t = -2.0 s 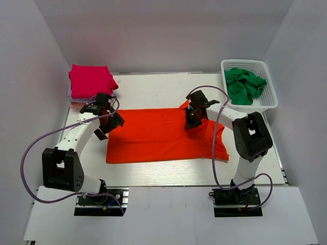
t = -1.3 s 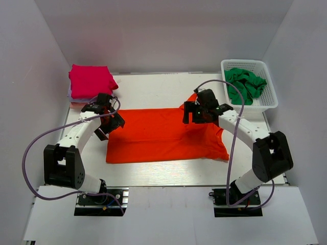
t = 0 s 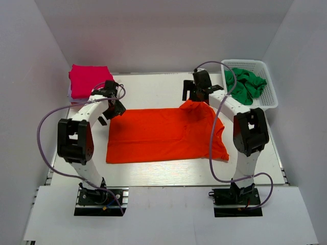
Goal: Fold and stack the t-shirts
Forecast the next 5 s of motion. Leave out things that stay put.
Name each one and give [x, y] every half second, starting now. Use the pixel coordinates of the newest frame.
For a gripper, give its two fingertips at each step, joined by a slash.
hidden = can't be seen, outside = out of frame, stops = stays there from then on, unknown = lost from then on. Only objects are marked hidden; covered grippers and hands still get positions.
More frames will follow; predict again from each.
orange t-shirt: [168, 134] [168, 134] [168, 133] [168, 133] [168, 135] [168, 140] [168, 142] stops
robot's left gripper: [106, 124]/[119, 115] [108, 117]/[118, 110] [114, 110]/[114, 110] [114, 110]/[114, 110] [111, 111]/[111, 111] [110, 121]/[110, 121] [110, 127]/[110, 127] [106, 138]/[110, 135] [99, 143]/[108, 134] [114, 130]/[126, 119] [117, 147]/[129, 137]
robot's right gripper: [184, 98]/[199, 99] [191, 95]/[205, 96] [189, 92]/[203, 94] [198, 94]/[198, 94] [206, 94]/[206, 94] [214, 121]/[214, 121] [213, 140]/[213, 140] [211, 148]/[218, 152] [212, 131]/[228, 138] [199, 123]/[214, 126] [216, 136]/[231, 139]

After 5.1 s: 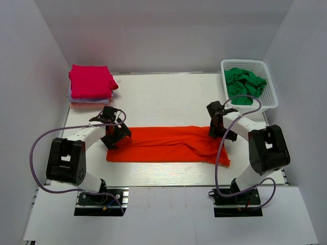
orange t-shirt: [168, 145] [168, 145] [168, 145] [167, 144] [164, 140] [160, 127] [159, 126] [159, 126] [163, 128] [166, 131] [167, 131]
robot's left gripper: [117, 147]/[129, 137] [113, 149]/[126, 138] [112, 131]/[125, 120] [116, 141]/[129, 131] [112, 148]/[124, 138] [113, 165]/[126, 154] [119, 133]/[134, 124] [131, 144]/[147, 140] [134, 158]/[150, 158] [163, 169]/[179, 172] [163, 154]/[180, 158]
robot's right gripper: [217, 137]/[233, 140] [224, 129]/[240, 133] [204, 124]/[219, 127] [195, 151]/[208, 156] [191, 136]/[204, 141] [181, 104]/[193, 105] [183, 95]/[196, 95] [185, 97]/[198, 98] [181, 101]/[193, 101] [172, 94]/[183, 95] [176, 96]/[188, 96]

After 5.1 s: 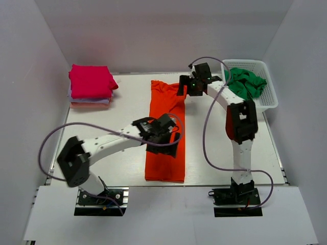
orange t-shirt: [167, 131] [167, 131] [167, 131] [167, 131] [167, 129] [168, 121] [168, 114] [168, 112] stops
robot's left gripper: [158, 153]/[175, 157] [133, 173]/[150, 171] [145, 175]/[159, 174] [147, 178]/[156, 177] [150, 177]/[150, 177] [156, 153]/[156, 153] [151, 124]/[151, 124] [156, 113]/[156, 113] [153, 112]/[153, 112] [150, 111]/[155, 110] [141, 93]/[156, 88]
robot's right gripper: [178, 95]/[190, 95] [186, 140]/[199, 141] [177, 173]/[188, 175] [179, 181]/[184, 182] [180, 177]/[180, 177] [176, 150]/[176, 150] [177, 123]/[177, 123] [179, 111]/[179, 111] [180, 113]/[180, 113] [179, 109]/[180, 109] [178, 94]/[188, 98]

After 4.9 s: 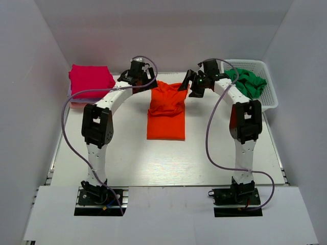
orange t-shirt: [167, 111] [167, 111] [167, 111] [167, 111] [167, 111] [167, 111] [167, 112] [167, 120] [168, 123] [169, 123] [170, 117]
robot's left gripper: [143, 90]/[157, 86] [124, 127]/[140, 121] [118, 133]/[134, 127] [120, 134]/[136, 128] [140, 140]/[152, 138] [147, 138]/[153, 136] [151, 135]/[151, 135] [150, 143]/[150, 143] [151, 128]/[151, 128] [153, 114]/[153, 114] [153, 102]/[153, 102]
robot's right gripper: [178, 91]/[188, 96] [160, 121]/[171, 121] [152, 107]/[163, 107] [166, 97]/[179, 99] [180, 130]/[193, 134] [178, 135]/[186, 138] [182, 138]/[182, 138] [187, 137]/[187, 137] [190, 130]/[190, 130] [189, 118]/[189, 118] [189, 104]/[189, 104]

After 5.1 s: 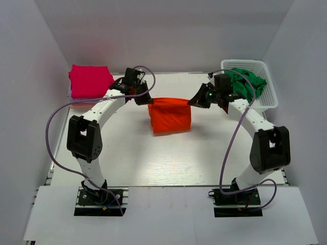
robot's left gripper: [152, 102]/[152, 102] [151, 101]/[151, 101] [140, 96]/[152, 90] [153, 99]/[164, 93] [155, 109]/[166, 103] [152, 99]/[164, 93] [171, 108]/[181, 103] [170, 113]/[181, 108] [154, 102]/[168, 98] [146, 119]/[159, 113] [157, 115]/[157, 115]
robot's right gripper: [189, 103]/[189, 103] [185, 99]/[185, 99] [179, 87]/[188, 93] [176, 91]/[185, 97] [173, 104]/[181, 109] [175, 97]/[184, 101] [171, 118]/[178, 119] [170, 124]/[177, 125] [176, 110]/[185, 108] [190, 113]/[203, 114] [195, 114]/[209, 115]

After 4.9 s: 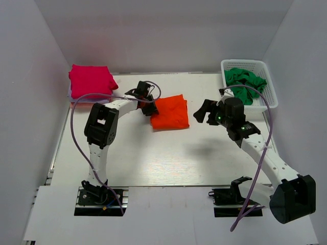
orange t-shirt: [170, 113] [165, 112] [134, 79] [114, 74] [102, 72] [96, 74] [97, 70] [100, 68] [94, 74] [91, 80] [91, 80]
robot's left gripper: [155, 115]/[158, 114] [153, 108]/[153, 108] [134, 70]/[134, 70] [104, 62]/[104, 62] [91, 59]/[91, 59] [82, 65]/[82, 65] [88, 59]/[88, 59] [93, 59]/[93, 59] [80, 67]/[80, 67] [65, 72]/[82, 69] [73, 69]/[89, 64]
robot's right gripper: [194, 114]/[208, 115] [197, 114]/[212, 116] [203, 113]/[219, 115] [206, 111]/[221, 114] [204, 107]/[220, 110] [201, 101]/[216, 104] [199, 101]/[214, 103] [199, 100]/[214, 103] [195, 101]/[209, 104] [192, 99]/[206, 102] [191, 100]/[205, 103]

